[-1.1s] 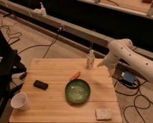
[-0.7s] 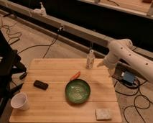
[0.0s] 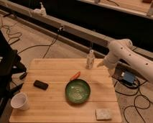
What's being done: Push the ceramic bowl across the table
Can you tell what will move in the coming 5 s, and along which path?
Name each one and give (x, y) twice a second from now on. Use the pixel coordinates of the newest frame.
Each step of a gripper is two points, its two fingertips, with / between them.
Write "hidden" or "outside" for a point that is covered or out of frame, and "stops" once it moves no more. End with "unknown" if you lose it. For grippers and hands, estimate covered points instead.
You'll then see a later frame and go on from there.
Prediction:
green ceramic bowl: (78, 92) (78, 92) (78, 92) (78, 92) (78, 92) (78, 92) (78, 92) (75, 92) (70, 92) (69, 93) (68, 93)
robot's right gripper: (109, 77)/(98, 67) (109, 77)/(98, 68) (105, 74)/(102, 71) (103, 75)/(102, 75) (99, 82)/(99, 82) (98, 87)/(97, 87) (96, 91)/(95, 90) (90, 91)/(89, 91) (85, 92)/(84, 92) stops

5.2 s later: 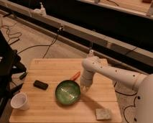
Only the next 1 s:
green ceramic bowl: (68, 93) (62, 93) (58, 93)
robot's right gripper: (83, 93)/(82, 93) (79, 94)/(78, 94) (70, 97)/(69, 97)

